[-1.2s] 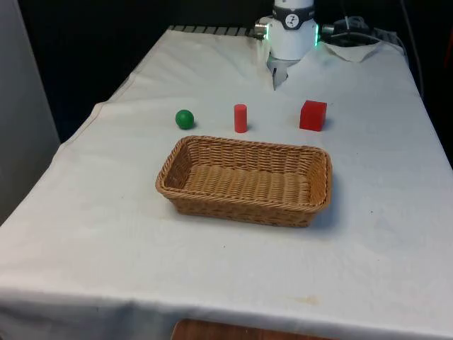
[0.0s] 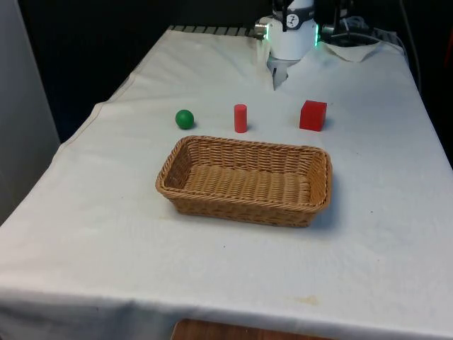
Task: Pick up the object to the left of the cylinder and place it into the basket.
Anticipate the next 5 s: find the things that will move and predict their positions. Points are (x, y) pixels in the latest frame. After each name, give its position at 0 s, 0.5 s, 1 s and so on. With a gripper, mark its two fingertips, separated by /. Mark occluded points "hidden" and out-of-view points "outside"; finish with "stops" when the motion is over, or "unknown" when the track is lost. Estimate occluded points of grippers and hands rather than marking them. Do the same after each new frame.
red cube: (313, 115) (313, 115) (313, 115) (313, 115) (313, 115) (313, 115) (313, 115) (313, 115) (306, 114) (304, 108) (293, 96)
black two-finger gripper: (285, 30)/(335, 32) (290, 43)/(340, 44) (296, 57)/(342, 57) (296, 69)/(341, 70) (294, 81)/(338, 84) (292, 91)/(334, 96) (290, 102)/(330, 108) (287, 112)/(326, 120) (293, 116)/(318, 122) (290, 110)/(315, 115) (279, 98)/(305, 103)

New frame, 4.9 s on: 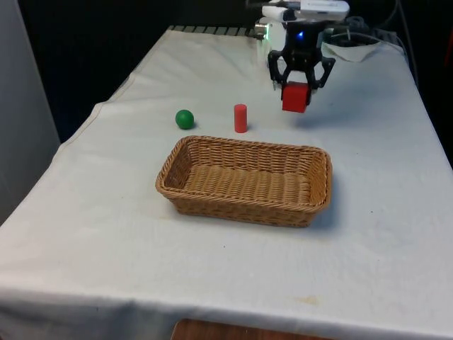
red cube: (296, 97) (280, 93) (267, 86) (258, 79) (252, 88) (252, 107) (252, 127) (251, 146) (252, 159) (253, 170) (253, 174)
black two-finger gripper: (282, 99)/(308, 104) (266, 95)/(293, 101) (252, 89)/(280, 95) (243, 81)/(273, 89) (236, 89)/(267, 96) (235, 108)/(267, 117) (235, 128)/(267, 138) (234, 148)/(266, 156) (236, 161)/(267, 168) (231, 159)/(274, 170) (228, 148)/(277, 160)

